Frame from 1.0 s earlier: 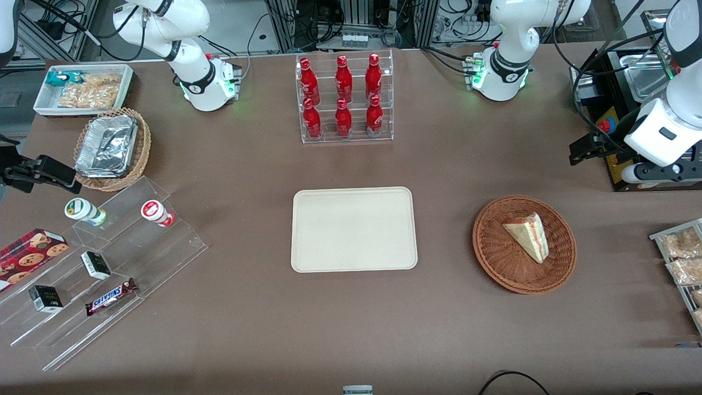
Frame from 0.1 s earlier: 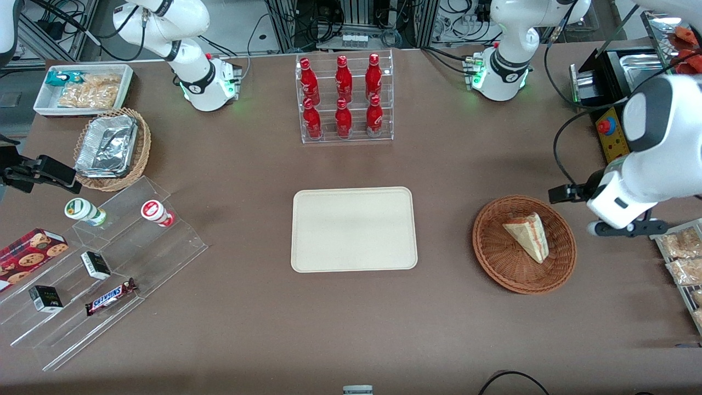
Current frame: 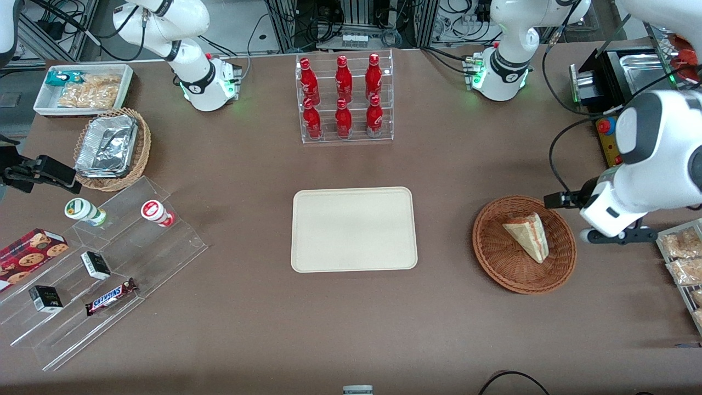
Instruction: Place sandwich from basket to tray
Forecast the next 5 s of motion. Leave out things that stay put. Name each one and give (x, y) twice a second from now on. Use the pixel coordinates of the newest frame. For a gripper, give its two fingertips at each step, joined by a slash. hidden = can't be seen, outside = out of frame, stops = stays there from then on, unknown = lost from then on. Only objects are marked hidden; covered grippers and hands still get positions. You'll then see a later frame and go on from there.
triangular sandwich: (529, 235) (529, 235) (529, 235) (529, 235) (528, 238) (487, 240) (434, 240) (390, 235) (364, 230) stops
gripper: (549, 204)/(587, 202) (531, 224)/(564, 220) (522, 238)/(547, 223) (518, 233)/(539, 216) (520, 234)/(530, 226) (510, 231)/(515, 230) (441, 225)/(447, 224) (377, 219)/(382, 218) (359, 218)/(363, 217) (349, 220)/(372, 218) (364, 213)/(398, 208)

